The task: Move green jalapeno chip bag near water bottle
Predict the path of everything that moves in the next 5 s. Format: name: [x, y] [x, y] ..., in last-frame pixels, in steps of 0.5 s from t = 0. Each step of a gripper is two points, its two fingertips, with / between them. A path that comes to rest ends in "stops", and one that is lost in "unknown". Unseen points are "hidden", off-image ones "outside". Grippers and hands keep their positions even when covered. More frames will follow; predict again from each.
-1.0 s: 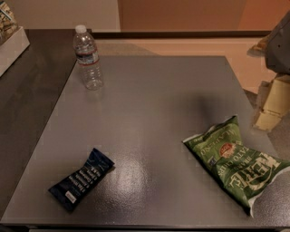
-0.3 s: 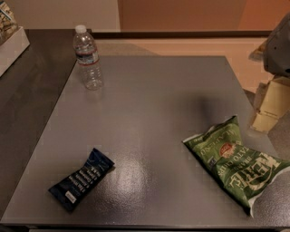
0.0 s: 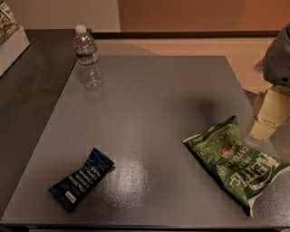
green jalapeno chip bag: [237, 162] [237, 162] [237, 162] [237, 162] [237, 162] [235, 157] [230, 142] [219, 123] [203, 101] [182, 88] [160, 81]
robot gripper with tan fingers: [253, 144]/[255, 69] [248, 161]/[255, 91] [241, 181]/[255, 114] [237, 187]/[251, 131] [234, 193]/[247, 147] [235, 175]/[240, 161] [233, 156]/[236, 148] [225, 136]/[227, 128] [206, 114]/[209, 107] [186, 99]/[188, 92] [165, 91]/[167, 84]

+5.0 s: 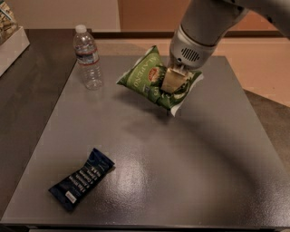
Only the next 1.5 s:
green jalapeno chip bag: [160, 81] [143, 80] [136, 84] [133, 91]
robot gripper with tan fingers: [165, 91]/[167, 84] [149, 89]/[151, 82] [139, 90]/[141, 83] [133, 94]/[136, 85]

